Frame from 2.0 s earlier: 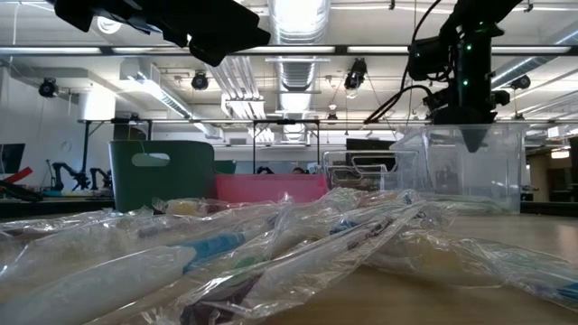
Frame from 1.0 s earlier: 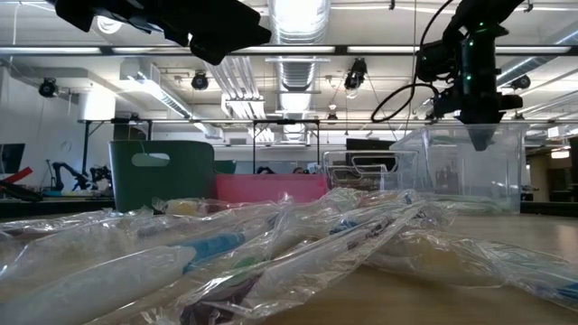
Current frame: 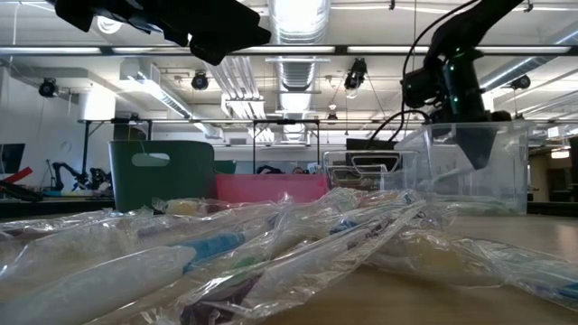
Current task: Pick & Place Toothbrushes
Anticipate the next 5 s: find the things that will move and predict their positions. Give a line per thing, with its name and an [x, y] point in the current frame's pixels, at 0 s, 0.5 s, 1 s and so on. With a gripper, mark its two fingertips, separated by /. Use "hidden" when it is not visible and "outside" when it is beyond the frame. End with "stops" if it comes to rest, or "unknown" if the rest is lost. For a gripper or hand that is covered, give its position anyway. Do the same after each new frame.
robot's left gripper: [267, 37]/[257, 21] [267, 37]/[257, 20] [267, 37]/[257, 21] [268, 37]/[257, 21] [267, 37]/[257, 21] [267, 37]/[257, 21] [271, 26]/[261, 9] [271, 34]/[265, 14] [253, 93]/[253, 81] [244, 158]/[244, 158] [253, 201]/[254, 208]
robot's right gripper: [478, 170]/[482, 169] [461, 151]/[468, 150] [468, 130]/[468, 130] [438, 143]/[438, 143] [409, 162]/[409, 162] [404, 153]/[404, 153] [410, 110]/[410, 110] [422, 93]/[422, 93] [415, 72]/[415, 72] [410, 52]/[410, 52] [407, 55]/[407, 55]

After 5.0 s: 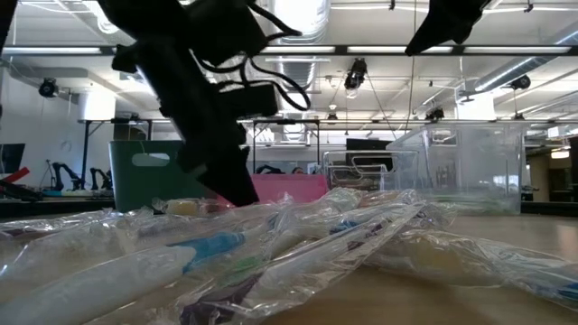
wrapped orange toothbrush: [230, 209] [230, 209] [229, 208] [253, 116] [281, 41] [246, 2] stops
robot's left gripper: [253, 204]/[255, 212] [256, 215]/[257, 218] [248, 210]/[248, 211] [262, 111]/[263, 112] [297, 24]/[298, 23] outside outside stops
robot's right gripper: [407, 55]/[407, 55] [407, 59]/[407, 59] [407, 59]/[407, 59] [410, 61]/[410, 61] [412, 78]/[412, 78] [394, 31]/[394, 32] outside outside outside outside outside

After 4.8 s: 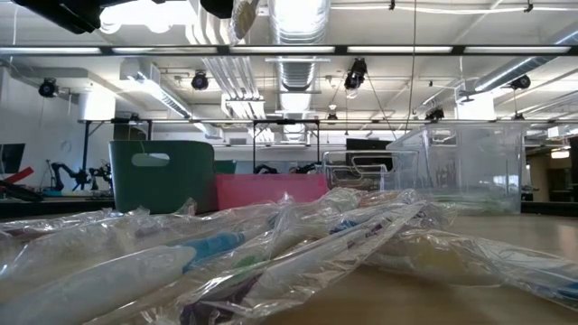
wrapped orange toothbrush: [247, 4] [250, 4] [323, 35] [355, 83] [353, 113] [347, 137] [357, 164] [364, 180] [366, 184] [367, 188] [368, 192]
robot's left gripper: outside outside outside [241, 33]/[241, 24] [236, 35]/[237, 27] stops
robot's right gripper: outside outside outside [351, 71]/[352, 71] [350, 107]/[350, 107] [335, 127]/[335, 127] [346, 159]/[347, 159] [348, 172]/[349, 172] [349, 172]/[355, 171] [348, 156]/[356, 157] [332, 100]/[336, 102]

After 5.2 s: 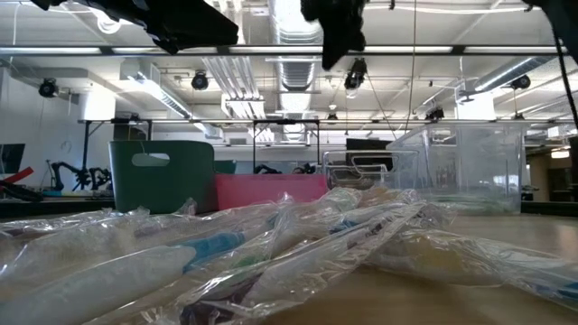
robot's left gripper: [235, 38]/[236, 30] [235, 39]/[236, 30] [235, 38]/[236, 30] [237, 32]/[236, 21] [212, 52]/[206, 45] [174, 27]/[175, 20] [175, 52]/[180, 47] [183, 102]/[199, 96] [187, 137]/[210, 132] [168, 177]/[192, 176] [161, 207]/[185, 208]
robot's right gripper: [328, 71]/[329, 73] [357, 6]/[357, 6] outside [424, 38]/[424, 38] [410, 38]/[410, 38] [402, 39]/[402, 39] [405, 42]/[405, 42] [416, 49]/[416, 49] [420, 50]/[420, 50] [422, 58]/[422, 58] [424, 61]/[424, 61]

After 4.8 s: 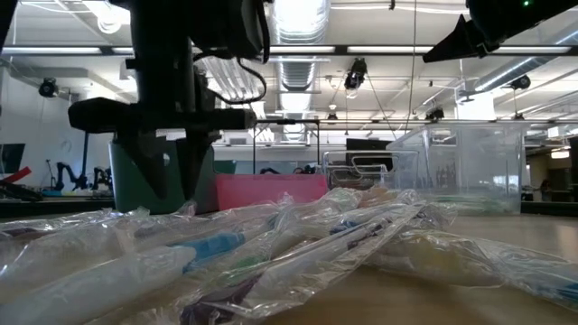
wrapped dark and white toothbrush: [172, 219] [178, 218] [203, 198] [263, 103] [234, 50] [208, 55] [189, 93] [190, 132] hidden hidden hidden
robot's left gripper: [161, 194]/[186, 195] [166, 227]/[183, 226] [185, 219]/[187, 219] [272, 106]/[273, 105] [241, 23]/[241, 23] [199, 61]/[198, 61] [185, 93]/[183, 93] [184, 127]/[182, 127] [173, 157]/[170, 157] [175, 173]/[172, 172] [183, 176]/[175, 176]
robot's right gripper: [424, 61]/[424, 61] [424, 61]/[424, 61] [424, 61]/[424, 61] [424, 61]/[424, 61] [423, 59]/[423, 59] [416, 40]/[416, 40] [411, 40]/[411, 40] [409, 46]/[409, 46] [409, 50]/[409, 50] stops

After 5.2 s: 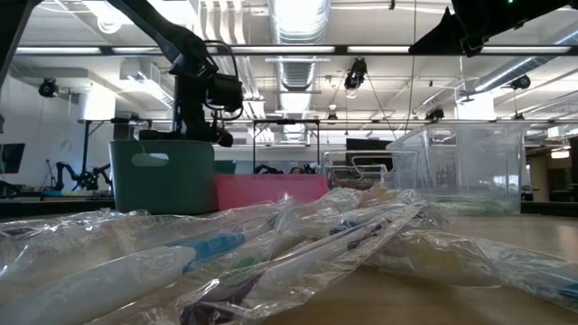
wrapped green toothbrush: [275, 240] [275, 240] [275, 240] [275, 240] [275, 240] [275, 240] [275, 240] [272, 242] [266, 245] [251, 237] [278, 127]
wrapped blue and white toothbrush: [149, 266] [149, 266] [149, 266] [149, 266] [149, 266] [149, 266] [149, 266] [143, 265] [134, 262] [116, 248] [122, 236]
wrapped purple and white toothbrush: [294, 266] [294, 266] [294, 266] [294, 266] [294, 266] [294, 266] [294, 266] [292, 266] [290, 266] [286, 265] [282, 264]
robot's left gripper: [184, 174]/[173, 174] [204, 134]/[195, 136] [212, 86]/[205, 89] [226, 63]/[228, 58] [273, 70]/[276, 57] [293, 96]/[303, 65] [306, 134]/[327, 98] [311, 208]/[339, 179] [314, 235]/[343, 210] [324, 226]/[332, 220] [342, 128]/[346, 123]
robot's right gripper: [409, 53]/[409, 53] [409, 52]/[409, 53] [409, 52]/[409, 52] [405, 37]/[405, 37] [405, 36]/[405, 36] [405, 38]/[405, 38] [407, 43]/[407, 43] [408, 47]/[408, 47] stops

